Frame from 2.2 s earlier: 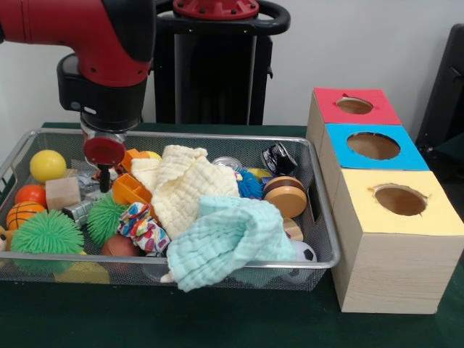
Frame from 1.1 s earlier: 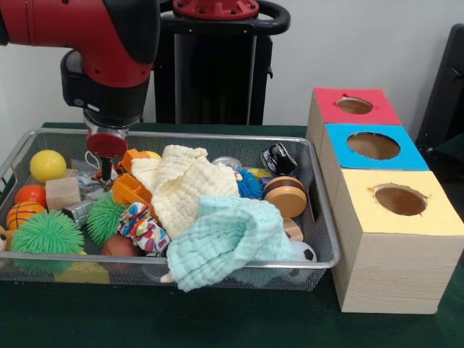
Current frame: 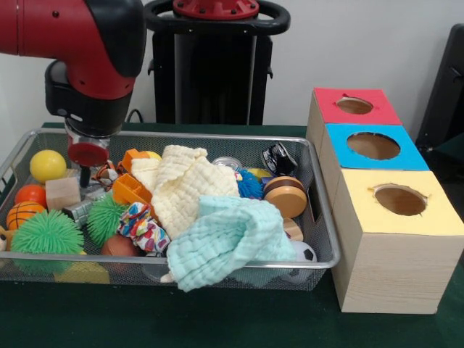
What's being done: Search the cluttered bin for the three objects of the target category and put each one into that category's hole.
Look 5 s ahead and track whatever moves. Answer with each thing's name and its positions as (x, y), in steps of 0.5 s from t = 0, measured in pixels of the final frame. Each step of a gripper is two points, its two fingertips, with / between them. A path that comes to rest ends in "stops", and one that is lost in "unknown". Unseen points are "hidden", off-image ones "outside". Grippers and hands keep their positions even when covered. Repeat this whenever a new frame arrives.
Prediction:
wooden cube: (63, 194) (63, 194) (63, 194) (63, 194) (63, 192) (64, 191) (64, 191) (64, 191) (67, 190) (71, 191) (75, 191)
gripper: (90, 165)/(88, 185) (96, 169)/(94, 189) (86, 168)/(84, 188) (80, 168)/(79, 188) (81, 167)/(79, 187) (80, 162)/(76, 181) (80, 162)/(76, 181) (81, 162)/(76, 181) (83, 163)/(78, 181) (91, 162)/(86, 180) (97, 163)/(92, 181)

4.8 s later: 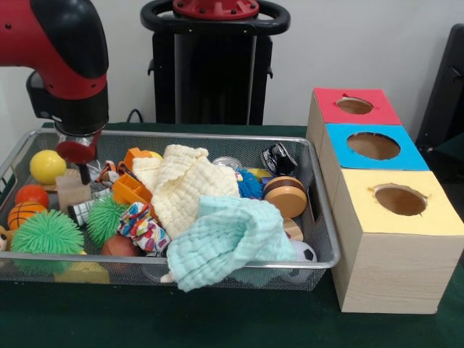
plush tiger toy: (111, 174) (112, 174) (112, 174) (112, 174) (115, 173) (116, 173) (116, 174) (117, 174) (117, 174) (118, 175) (120, 177)
gripper: (95, 163)/(91, 181) (97, 163)/(93, 181) (97, 163)/(93, 181) (99, 163)/(96, 180) (115, 159)/(120, 175) (109, 163)/(118, 178) (108, 168)/(118, 183) (112, 170)/(122, 185) (112, 168)/(123, 182) (115, 171)/(125, 185) (118, 173)/(128, 187)

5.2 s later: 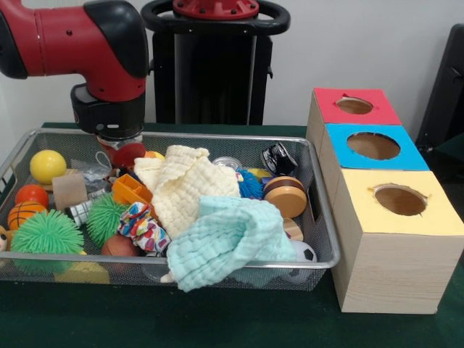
plush tiger toy: (121, 178) (126, 179) (126, 172) (116, 145) (144, 132) (184, 145) (218, 160) (218, 161) (196, 164) (175, 181) (174, 186)
orange toy brick: (141, 164) (145, 165) (146, 163) (129, 173) (121, 180) stops
gripper: (119, 174)/(129, 187) (128, 181)/(129, 183) (128, 177)/(130, 179) (111, 141)/(112, 143) (141, 123)/(141, 125) (178, 145)/(178, 147) (215, 153)/(217, 157) (215, 152)/(222, 161) (181, 151)/(188, 160) (151, 142)/(157, 150) (146, 145)/(154, 154)

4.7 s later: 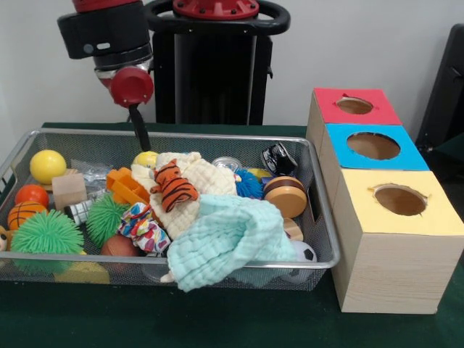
gripper: (145, 139)/(151, 148) (145, 151)/(156, 161) (132, 152)/(146, 163) (113, 143)/(127, 155) (98, 140)/(110, 153) (102, 150)/(113, 163) (104, 155)/(114, 168) (103, 156)/(114, 169) (105, 163)/(113, 175) (113, 170)/(120, 182) (109, 183)/(119, 195)

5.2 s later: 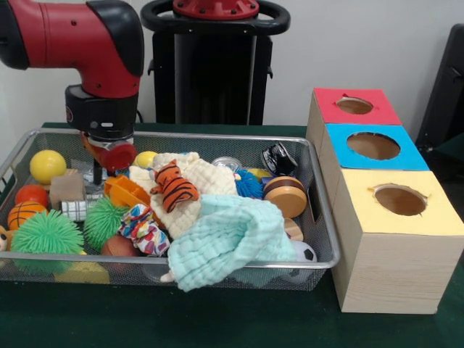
gripper: (104, 186)/(115, 198) (97, 189)/(111, 201) (91, 188)/(105, 201) (83, 178)/(96, 192) (85, 171)/(95, 185) (92, 167)/(97, 182) (93, 169)/(98, 184) (94, 170)/(98, 184) (100, 177)/(101, 182) stops

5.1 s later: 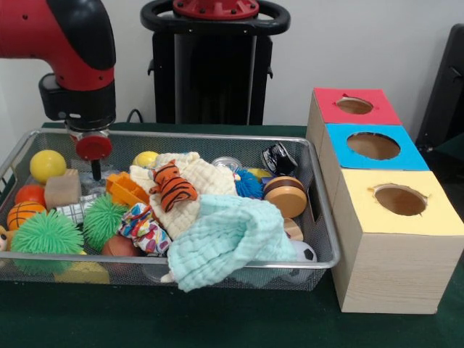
crumpled clear plastic wrapper: (99, 176) (97, 161) (94, 186) stops
gripper: (101, 176)/(101, 177) (90, 157)/(90, 157) (94, 127)/(94, 127) (105, 110)/(105, 110) (126, 148)/(127, 150) (143, 150)/(156, 163) (132, 148)/(145, 161) (113, 148)/(124, 162) (111, 160)/(121, 174) (110, 168)/(120, 182) (96, 176)/(107, 189)

